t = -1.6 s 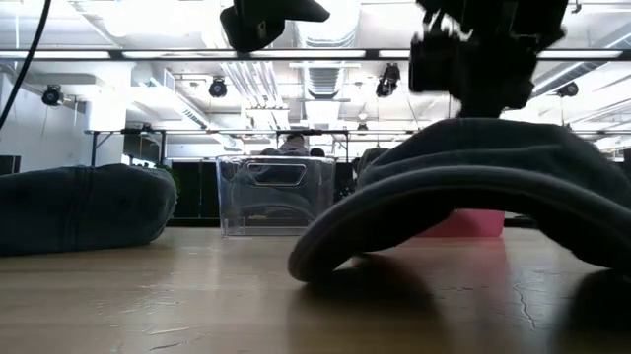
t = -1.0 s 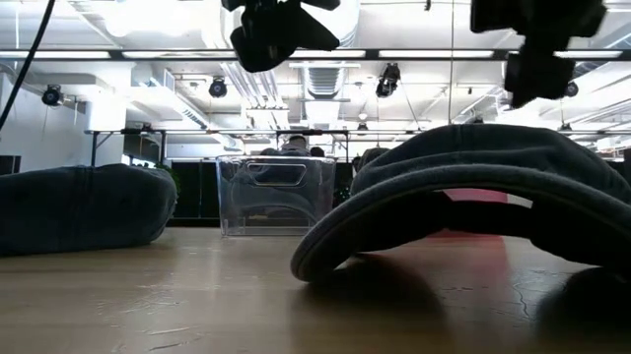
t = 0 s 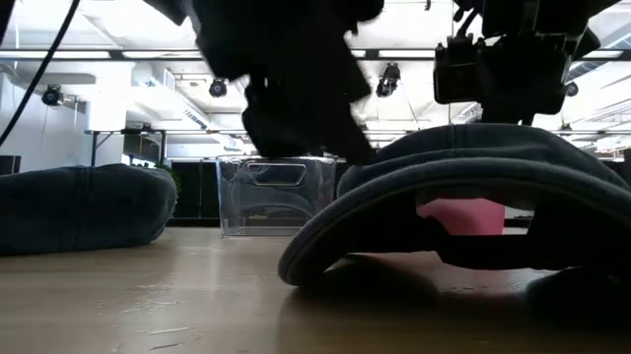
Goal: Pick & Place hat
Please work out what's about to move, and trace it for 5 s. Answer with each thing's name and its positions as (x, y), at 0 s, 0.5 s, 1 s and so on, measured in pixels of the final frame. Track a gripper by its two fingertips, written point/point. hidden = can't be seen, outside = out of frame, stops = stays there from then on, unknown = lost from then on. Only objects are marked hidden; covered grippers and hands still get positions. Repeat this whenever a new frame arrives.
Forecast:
blue denim baseball cap: (477, 199) (477, 200) (479, 203) (482, 205) (485, 205) (491, 208) (485, 191) (430, 145) (370, 106) (337, 121) (304, 137)
robot's left gripper: (377, 93)/(377, 25) (388, 132)/(394, 86) (391, 147)/(399, 112) (387, 150)/(396, 115) (388, 149)/(398, 114) (394, 155)/(404, 126) (372, 59)/(379, 36) (328, 4)/outside (286, 11)/outside (245, 40)/(252, 32) (243, 44)/(250, 37)
robot's right gripper: (482, 146)/(479, 180) (469, 126)/(462, 168) (482, 145)/(468, 190) (488, 159)/(483, 190) (504, 201)/(496, 238) (493, 121)/(484, 162) (476, 84)/(476, 88) (423, 35)/(422, 38) (345, 60)/(345, 61) (321, 28)/(321, 29) (302, 101)/(301, 101)

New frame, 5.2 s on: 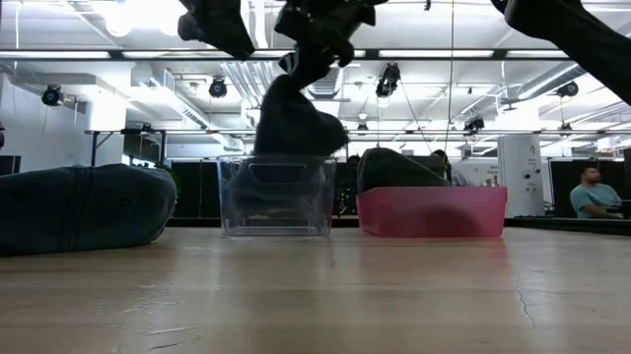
blue denim baseball cap: (291, 143) (284, 153) (280, 161) (280, 166) (280, 170) (277, 173) stops
robot's left gripper: (244, 47)/(251, 41) (219, 32)/(227, 28) (242, 41)/(248, 37) (275, 98)/(277, 92) (268, 120)/(269, 112) (246, 141)/(247, 133) (251, 108)/(254, 106) (243, 103)/(247, 99) (186, 93)/(186, 83) (124, 140)/(127, 133) (109, 137)/(108, 121)
robot's right gripper: (282, 96)/(282, 96) (248, 112)/(247, 112) (279, 132)/(278, 132) (308, 94)/(311, 98) (332, 141)/(337, 145) (305, 153)/(314, 153) (338, 158)/(345, 159) (354, 131)/(363, 135) (370, 141)/(377, 148) (372, 127)/(378, 139) (379, 130)/(385, 142)

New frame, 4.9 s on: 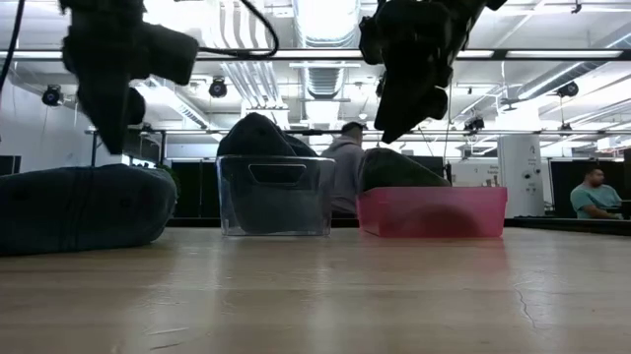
blue denim baseball cap: (69, 209) (68, 212) (64, 214) (77, 217) (125, 218) (152, 218) (153, 219) (212, 216) (301, 212) (331, 212) (332, 215)
robot's left gripper: (119, 130)/(118, 113) (69, 181)/(64, 179) (40, 221)/(35, 228) (46, 238)/(43, 244) (155, 215)/(159, 203) (250, 109)/(254, 74) (223, 155)/(219, 120) (219, 233)/(220, 227) (374, 197)/(387, 175) (448, 69)/(462, 39) (354, 165)/(353, 145)
robot's right gripper: (379, 130)/(386, 142) (382, 126)/(388, 139) (388, 123)/(396, 139) (392, 118)/(401, 135) (449, 114)/(452, 132) (457, 115)/(462, 131) (452, 115)/(459, 133) (451, 130)/(464, 149) (570, 132)/(570, 153) (629, 127)/(621, 153) (591, 169)/(587, 187)

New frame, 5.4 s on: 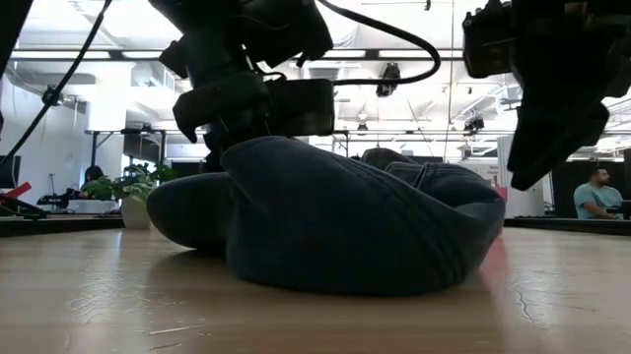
blue denim baseball cap: (333, 216) (370, 219) (406, 222) (430, 224) (454, 225) (473, 227) (486, 229) (492, 228) (496, 226) (495, 227) (478, 202)
robot's left gripper: (285, 244)/(280, 240) (379, 193)/(384, 180) (322, 180)/(321, 171) (284, 238)/(282, 231) (306, 228)/(310, 216) (331, 231)/(343, 215) (374, 235)/(389, 217) (424, 111)/(444, 84) (357, 159)/(366, 154) (366, 194)/(370, 180) (404, 158)/(406, 154)
robot's right gripper: (517, 174)/(519, 188) (511, 176)/(512, 190) (498, 169)/(493, 191) (468, 234)/(483, 232) (549, 130)/(545, 147) (573, 254)/(562, 273) (483, 236)/(490, 254) (569, 268)/(564, 275) (564, 169)/(561, 191) (564, 244)/(571, 255) (503, 174)/(510, 195)

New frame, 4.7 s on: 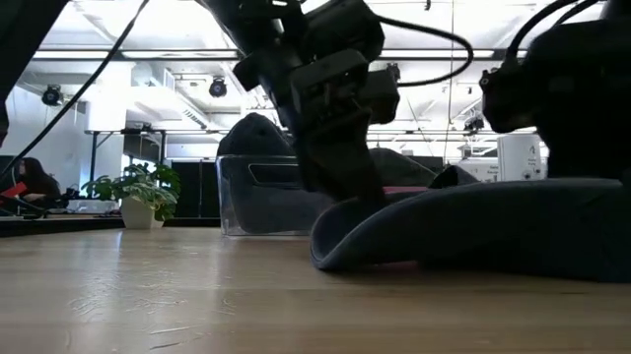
blue denim baseball cap: (493, 228) (467, 185) (406, 130) (422, 160) (439, 190) (432, 213) (428, 213) (456, 205) (420, 155) (370, 96) (336, 93)
robot's left gripper: (381, 197)/(386, 183) (389, 114)/(390, 114) (348, 43)/(348, 43) (327, 106)/(326, 108) (302, 129)/(296, 139) (295, 64)/(286, 77) (265, 183)/(262, 196) (289, 199)/(281, 207) (297, 81)/(301, 73) (235, 22)/(241, 5) outside
robot's right gripper: (548, 243)/(557, 255) (505, 82)/(507, 112) (521, 18)/(528, 42) (572, 75)/(602, 111) (545, 146)/(581, 181) (534, 126)/(590, 194) (497, 146)/(549, 218) (443, 143)/(471, 186) (421, 89)/(421, 89) (346, 36)/(346, 36) (283, 50)/(283, 50)

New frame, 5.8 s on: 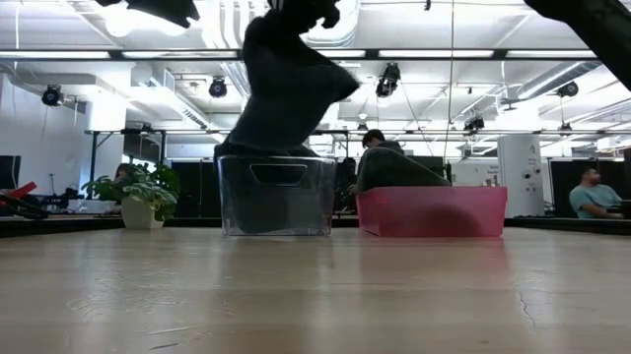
blue denim baseball cap: (272, 179) (272, 183) (268, 185) (246, 186) (257, 186) (267, 186) (270, 186) (269, 186) (269, 186) (277, 186) (283, 186)
blue denim baseball cap: (286, 96) (280, 120) (280, 130) (268, 135) (272, 132) (275, 130) (274, 123) (277, 124) (278, 124) (284, 126) (289, 128)
clear plastic bin: (276, 196) (276, 196) (269, 196) (248, 196) (258, 196) (267, 196) (271, 196) (270, 196) (269, 196) (279, 196) (286, 196)
robot's left gripper: (188, 9)/(199, 3) (190, 15)/(200, 11) (202, 41)/(212, 39) (211, 76)/(218, 75) (206, 154)/(213, 153) (217, 156)/(225, 153) (218, 155)/(227, 149) (215, 153)/(224, 150) (218, 142)/(228, 139) (216, 126)/(223, 126) (249, 156)/(254, 158)
robot's right gripper: (260, 45)/(260, 45) (264, 98)/(264, 98) (264, 115)/(264, 115) (256, 124)/(256, 124) (247, 116)/(247, 116) (245, 113)/(245, 112) (241, 101)/(241, 102) (255, 105)/(256, 107) (281, 89)/(285, 95) (342, 109)/(352, 114) (326, 151)/(339, 155)

